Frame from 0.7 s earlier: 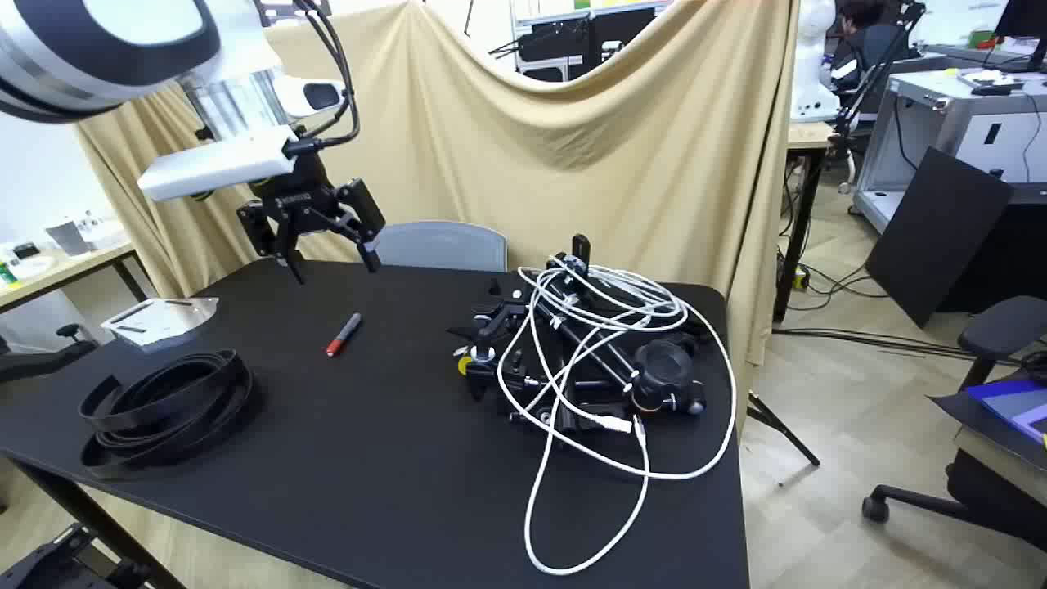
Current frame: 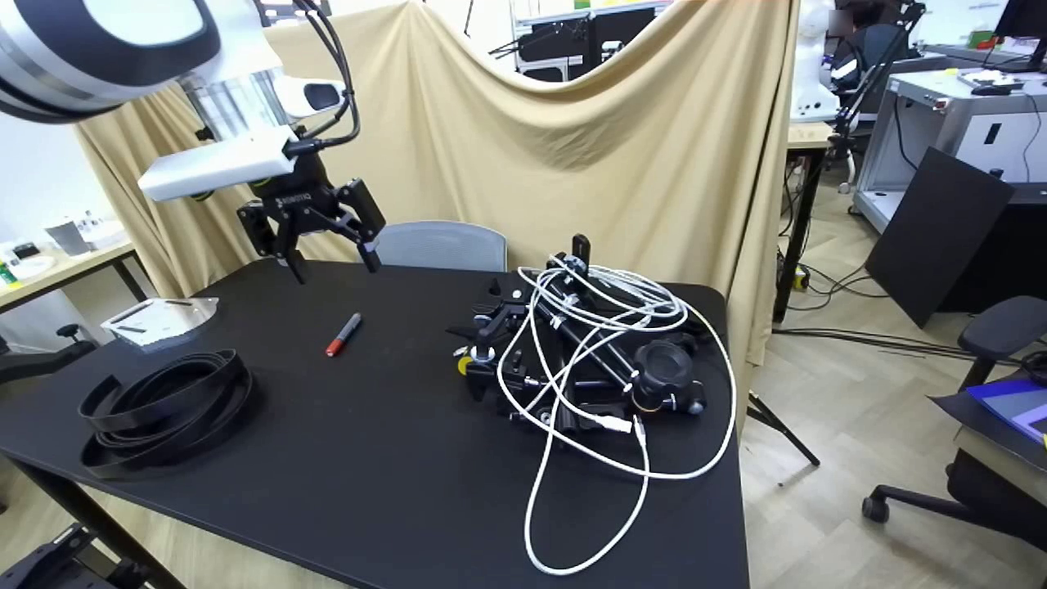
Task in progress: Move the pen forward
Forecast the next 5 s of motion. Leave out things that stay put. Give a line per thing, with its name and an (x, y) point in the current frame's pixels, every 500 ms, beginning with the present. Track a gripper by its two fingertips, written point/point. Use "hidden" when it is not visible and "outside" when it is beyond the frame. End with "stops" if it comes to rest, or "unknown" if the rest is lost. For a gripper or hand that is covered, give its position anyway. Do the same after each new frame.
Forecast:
grey pen with red cap: (344, 335) (344, 335) (344, 335) (344, 335) (344, 335) (344, 335) (344, 335) (345, 332) (346, 329) (345, 325) (323, 315)
black two-finger gripper: (303, 283)/(375, 272) (310, 295)/(375, 287) (316, 306)/(375, 302) (314, 307)/(367, 306) (310, 306)/(358, 309) (305, 321)/(354, 323) (314, 332)/(361, 330) (324, 331)/(359, 328) (334, 327)/(356, 326) (342, 323)/(352, 323) (322, 315)/(331, 315)

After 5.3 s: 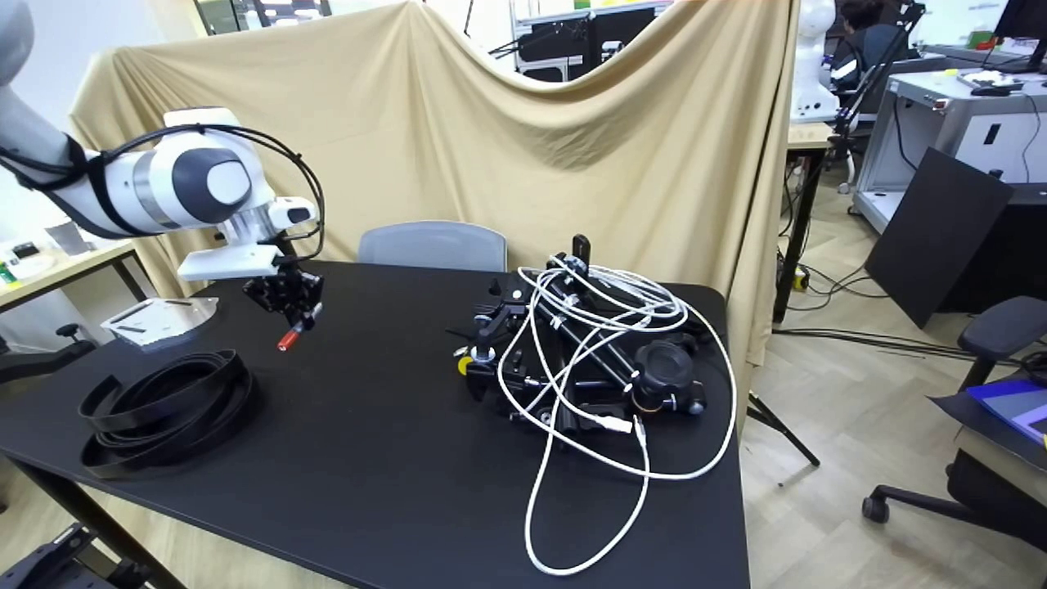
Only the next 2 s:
grey pen with red cap: (299, 327) (311, 365) (344, 396) (347, 408) (350, 419)
black two-finger gripper: (299, 326)/(309, 327) (311, 360)/(321, 365) (344, 393)/(353, 399) (340, 394)/(365, 405) (337, 396)/(375, 411)

